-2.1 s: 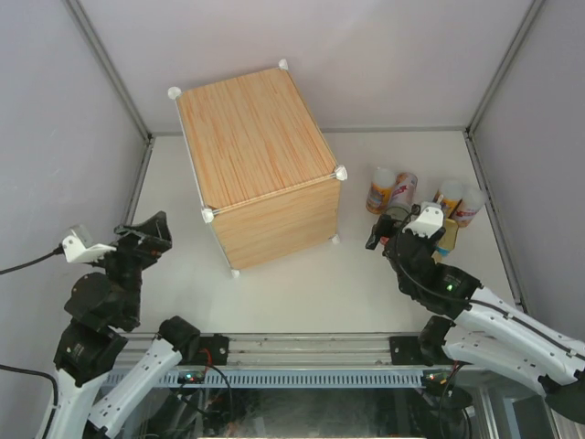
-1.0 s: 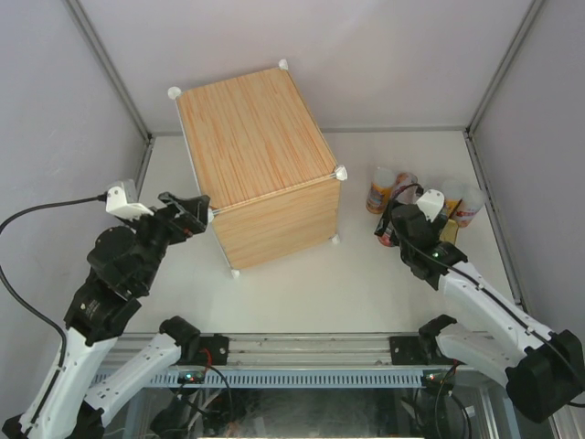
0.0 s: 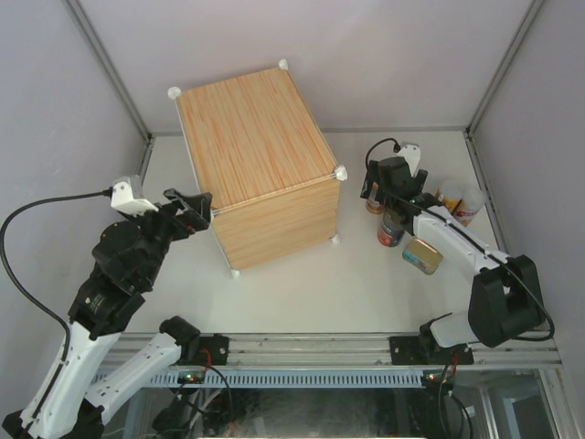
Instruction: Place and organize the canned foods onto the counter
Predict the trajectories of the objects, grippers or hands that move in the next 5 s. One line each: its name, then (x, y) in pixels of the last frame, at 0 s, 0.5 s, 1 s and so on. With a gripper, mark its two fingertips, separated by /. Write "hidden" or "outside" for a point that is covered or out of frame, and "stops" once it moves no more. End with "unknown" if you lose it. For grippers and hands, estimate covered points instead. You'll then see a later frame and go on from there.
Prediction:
tall orange can with clear lid: (380, 189) (380, 189) (380, 190) (378, 190) (380, 172) (373, 150) (358, 132) (339, 119) (301, 117) (255, 119) (240, 112)
robot's left gripper: (178, 202)/(209, 194) (178, 201)/(210, 192) (174, 201)/(205, 191) (165, 202)/(196, 191) (162, 202)/(193, 190) (161, 200)/(191, 187) (159, 199)/(190, 186) (159, 199)/(189, 185) (156, 199)/(187, 186) (146, 198)/(177, 183) (143, 198)/(174, 182)
robot's right gripper: (371, 187)/(404, 193) (370, 184)/(400, 189) (375, 186)/(393, 188) (371, 183)/(391, 184) (376, 172)/(398, 172) (369, 140)/(394, 138) (348, 124)/(375, 118) (330, 109)/(358, 102) (286, 115)/(311, 106) (242, 116)/(264, 106) (218, 100)/(239, 92)

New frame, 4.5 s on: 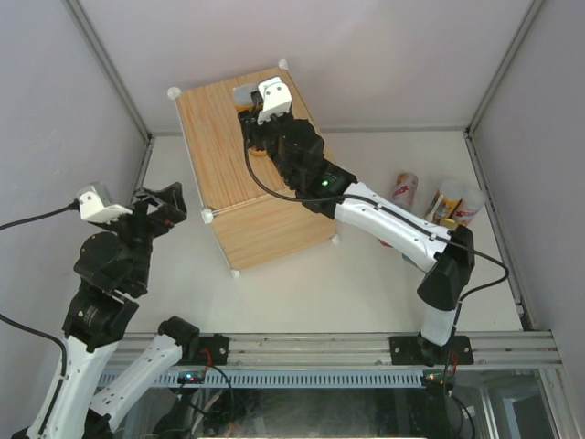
tall orange can with clear lid: (251, 119) (239, 112) (226, 104) (221, 103) (223, 106) (221, 107) (221, 107) (220, 105) (217, 102) (212, 94) (208, 88)
robot's left gripper: (146, 198)/(177, 183) (143, 198)/(174, 182) (145, 196)/(176, 179) (148, 196)/(179, 179) (149, 196)/(179, 178) (151, 197)/(181, 179) (157, 195)/(186, 178) (170, 187)/(195, 172) (180, 181)/(203, 168) (184, 177)/(207, 164) (187, 176)/(208, 163)
robot's right gripper: (240, 115)/(262, 106) (217, 99)/(238, 91) (211, 88)/(230, 80) (211, 99)/(231, 91) (208, 107)/(235, 96) (208, 128)/(240, 114) (223, 118)/(244, 110) (232, 125)/(241, 120) (227, 120)/(235, 115) (222, 114)/(231, 109) (218, 110)/(227, 106)

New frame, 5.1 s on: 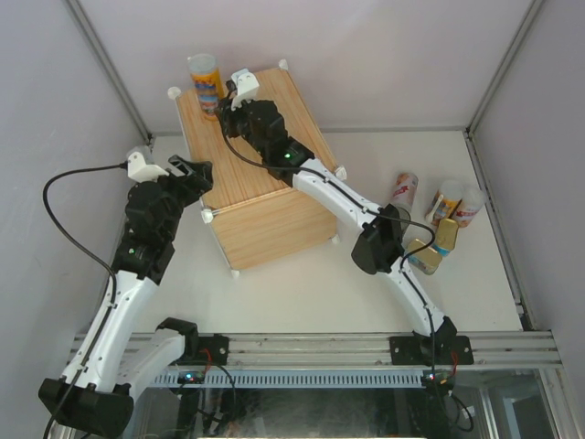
tall orange can with white spoon: (444, 202) (444, 202) (444, 202) (444, 202) (444, 202) hidden hidden hidden (441, 201) (428, 201) hidden
robot's left gripper: (187, 175)/(208, 163) (188, 175)/(208, 162) (188, 176)/(209, 163) (180, 183)/(204, 168) (177, 184)/(201, 169) (179, 184)/(203, 168) (182, 181)/(206, 166) stops
robot's right gripper: (217, 110)/(226, 106) (216, 108)/(224, 104) (218, 117)/(230, 110) (243, 125)/(274, 113) (368, 165)/(403, 173) (431, 200)/(458, 221) (434, 198)/(458, 220) (436, 188)/(460, 208) (441, 193)/(457, 206) (425, 193)/(444, 203) (415, 180)/(438, 187)

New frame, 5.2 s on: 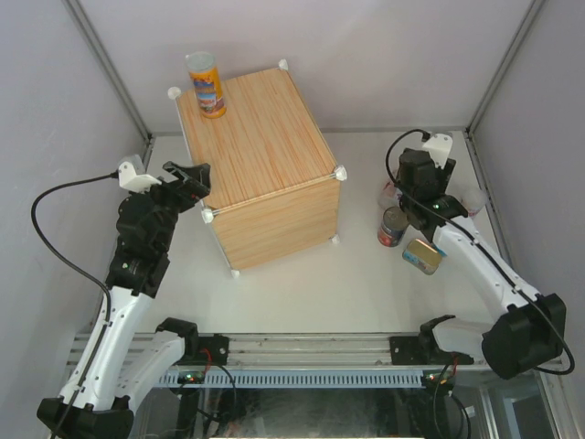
tall orange can with white spoon: hidden (394, 129) (310, 104) (285, 98) (271, 95) (260, 92) (259, 93) stops
robot's right gripper: (410, 172)/(434, 178) (378, 117)/(408, 117) (298, 93)/(328, 87) (252, 100)/(278, 90) (249, 98)/(274, 89) (250, 82)/(274, 76) (246, 85)/(270, 79) (247, 92)/(271, 85) (244, 107)/(276, 97) (251, 122)/(283, 111) (259, 120)/(282, 112)

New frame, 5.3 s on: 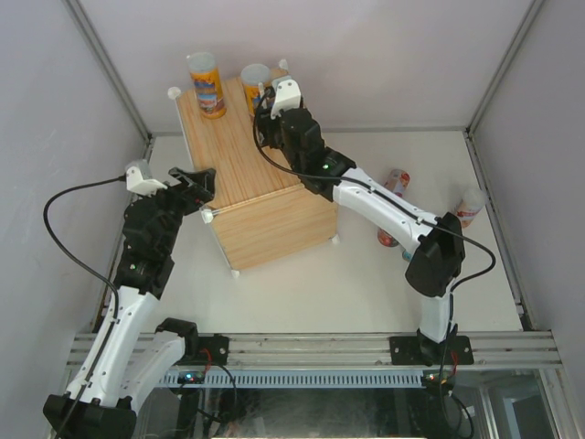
tall orange can with white spoon: (259, 97) (257, 93) (255, 84) (253, 79) (251, 75) stops
robot's left gripper: (189, 182)/(211, 170) (189, 182)/(211, 170) (191, 181)/(212, 170) (191, 181)/(212, 170) (190, 180)/(211, 169) (189, 180)/(210, 168) (185, 182)/(205, 171) (177, 179)/(197, 168) (170, 181)/(191, 169) stops
robot's right gripper: (260, 122)/(281, 115) (257, 121)/(276, 114) (255, 110)/(274, 105) (252, 102)/(271, 97) (250, 101)/(270, 95) (250, 99)/(272, 93) (253, 109)/(282, 100) (288, 128)/(324, 122) (379, 152)/(409, 166) (386, 172)/(409, 190) (384, 173)/(407, 191)

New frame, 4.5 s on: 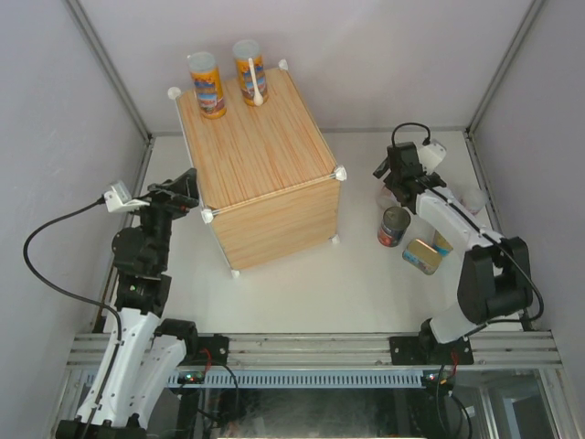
tall red and white can: (393, 188) (393, 188) (392, 188) (391, 188) (390, 188) (391, 180) (395, 169) (384, 175) (367, 210) (330, 243) (308, 267)
robot's left gripper: (171, 179)/(192, 169) (172, 177)/(193, 168) (172, 176)/(192, 168) (170, 176)/(191, 169) (169, 177)/(190, 169) (168, 177)/(189, 169) (171, 179)/(192, 171) (167, 180)/(188, 172) (165, 183)/(184, 174) stops
robot's right gripper: (386, 172)/(409, 191) (384, 173)/(407, 191) (382, 184)/(405, 200) (381, 193)/(399, 204) (379, 194)/(396, 203) (379, 183)/(396, 193) (383, 172)/(401, 183) (368, 185)/(386, 196) (351, 222)/(369, 232) (310, 257)/(328, 267) (297, 266)/(310, 284)

